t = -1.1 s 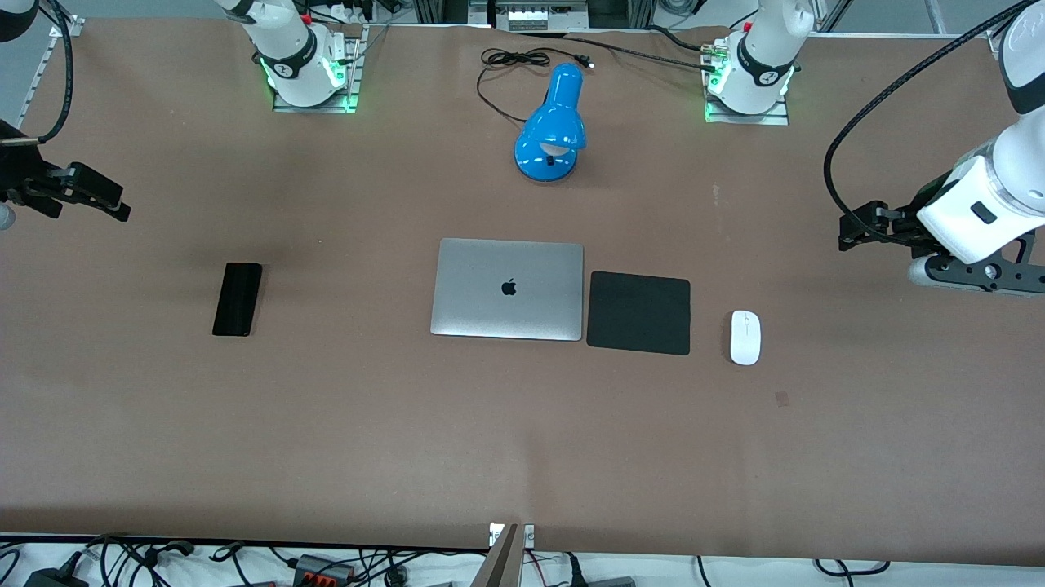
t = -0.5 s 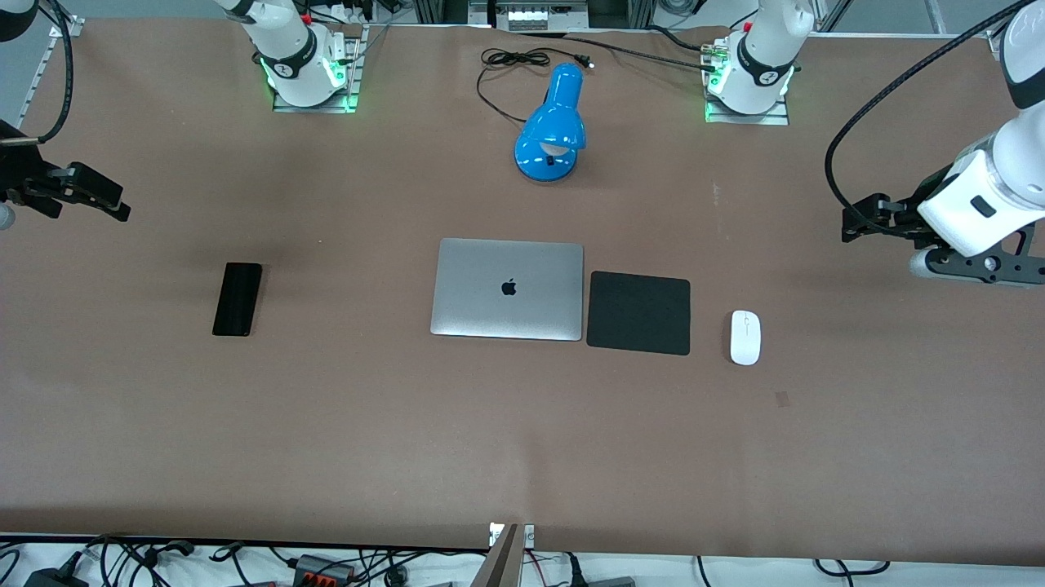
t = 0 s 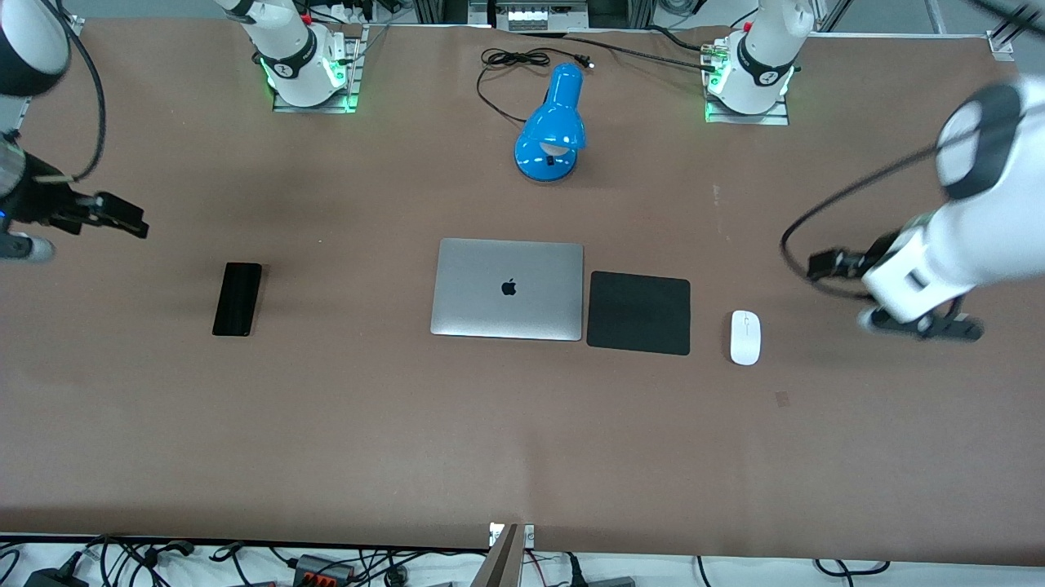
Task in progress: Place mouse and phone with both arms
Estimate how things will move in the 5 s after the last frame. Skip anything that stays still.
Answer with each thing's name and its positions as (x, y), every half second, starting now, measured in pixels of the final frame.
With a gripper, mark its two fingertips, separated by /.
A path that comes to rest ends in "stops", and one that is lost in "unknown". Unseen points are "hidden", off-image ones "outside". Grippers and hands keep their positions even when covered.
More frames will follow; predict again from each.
black smartphone: (237, 298) (237, 298) (237, 298) (237, 298) (237, 298) (237, 298) (237, 298) (244, 298) (285, 296) (359, 292) (381, 289)
white computer mouse: (745, 336) (745, 336) (745, 336) (745, 336) (745, 336) (744, 336) (742, 337) (706, 333) (654, 319) stops
robot's left gripper: (812, 275)/(872, 282) (744, 337)/(793, 345) (725, 326)/(768, 338) (721, 320)/(762, 332) (720, 326)/(761, 337) (721, 328)/(760, 339) (729, 331)/(756, 338) (688, 332)/(716, 340) (641, 315)/(668, 320) (633, 311)/(668, 317) (694, 326)/(740, 327)
robot's right gripper: (82, 229)/(143, 233) (142, 278)/(194, 281) (180, 297)/(225, 300) (205, 299)/(247, 302) (214, 299)/(254, 305) (216, 299)/(255, 304) (221, 300)/(253, 304) (223, 296)/(255, 300) (259, 301)/(294, 302) (349, 293)/(383, 297) (375, 288)/(406, 295)

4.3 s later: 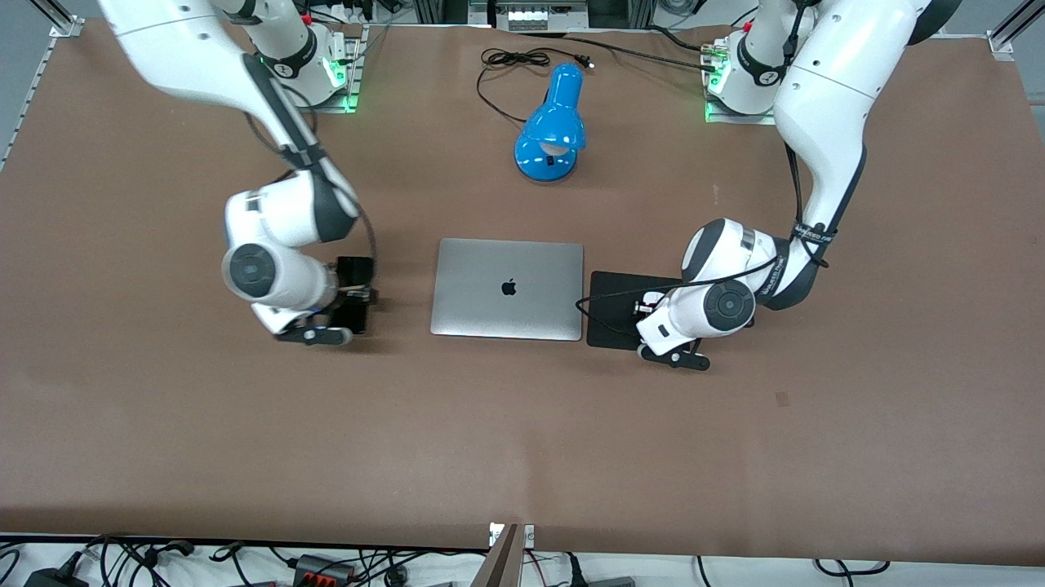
black smartphone: (351, 293) (373, 290) (396, 287) stops
robot's left gripper: (639, 313)/(667, 319) (649, 322)/(692, 326) (792, 296)/(845, 290) (892, 267)/(949, 255) (859, 235)/(917, 225) (873, 232)/(933, 225) (876, 216)/(939, 216) stops
robot's right gripper: (331, 297)/(365, 299) (366, 291)/(398, 298) (380, 287)/(411, 294) (386, 286)/(417, 292) (374, 293)/(414, 301) (316, 299)/(363, 308) (246, 295)/(301, 304) (146, 301)/(207, 307) (27, 280)/(95, 285) (46, 259)/(112, 261) (64, 213)/(127, 215)

